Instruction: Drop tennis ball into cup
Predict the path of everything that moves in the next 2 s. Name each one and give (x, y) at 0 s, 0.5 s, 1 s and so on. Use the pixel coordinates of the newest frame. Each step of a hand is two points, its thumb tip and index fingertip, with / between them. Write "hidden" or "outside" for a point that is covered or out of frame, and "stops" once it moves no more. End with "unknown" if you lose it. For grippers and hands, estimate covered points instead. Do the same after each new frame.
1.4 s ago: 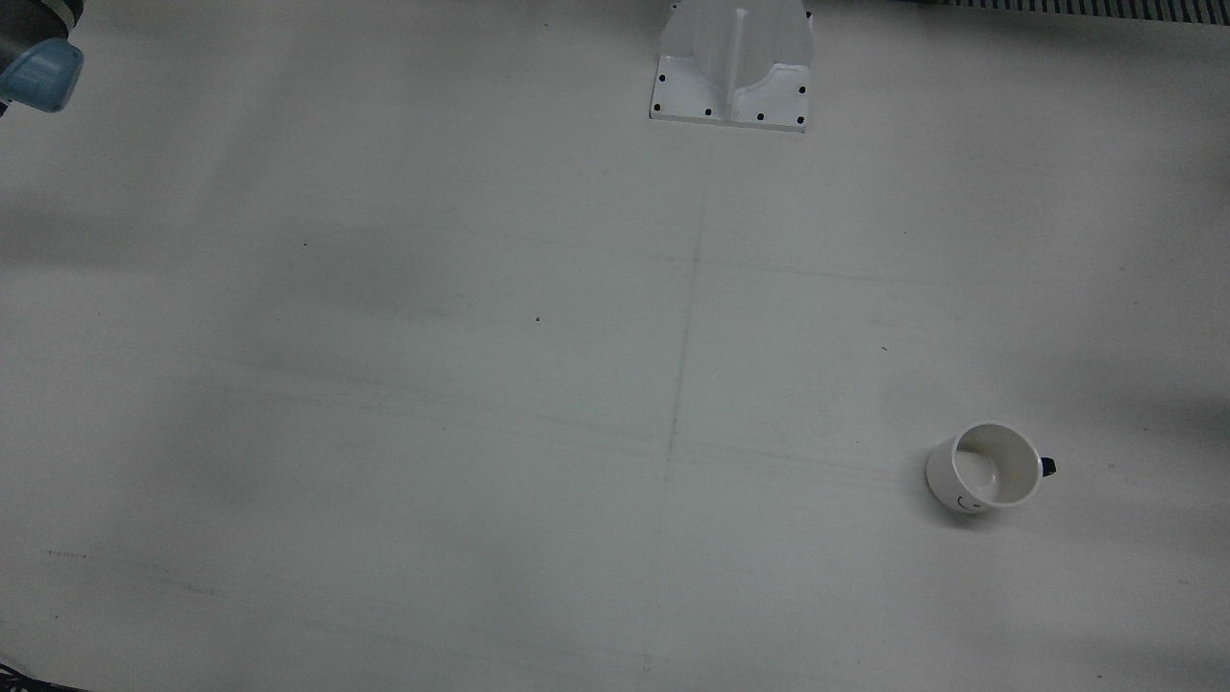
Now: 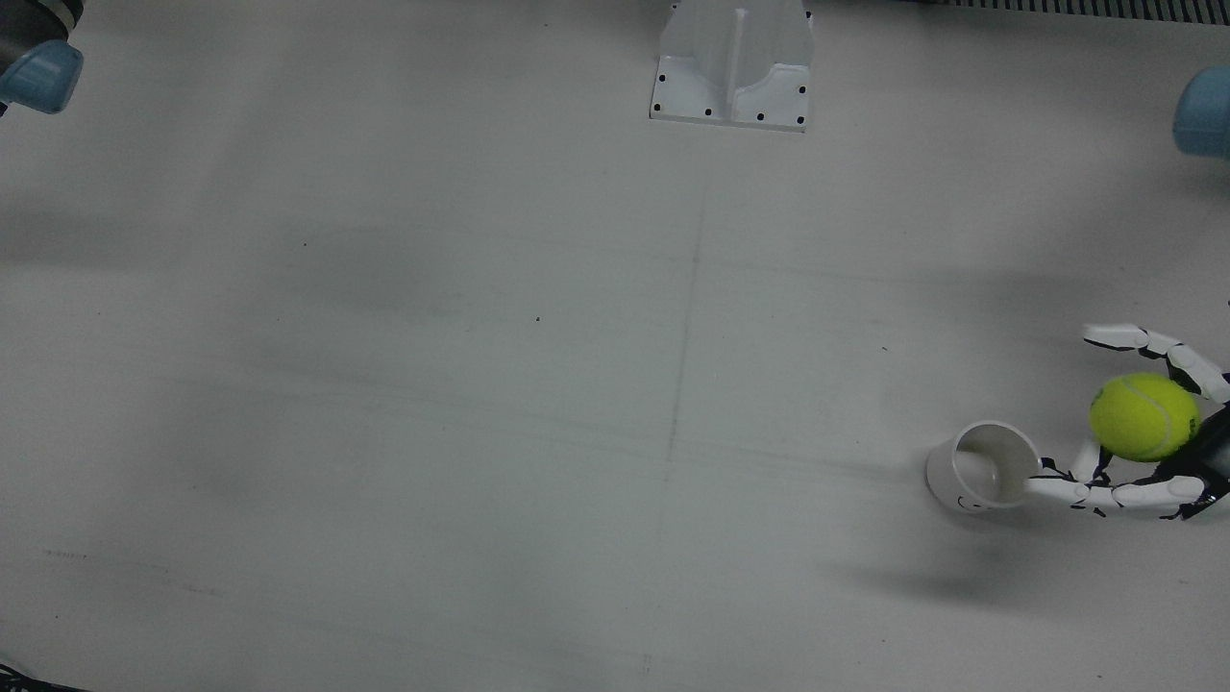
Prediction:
yellow tennis ball: (1144, 417) (1109, 416) (1055, 436) (986, 471) (985, 473)
right robot hand: (1088, 334)/(1028, 486) (1056, 339)/(1001, 499) (1051, 329)/(1012, 522) (1064, 309)/(1049, 554) (1177, 326)/(1157, 628)

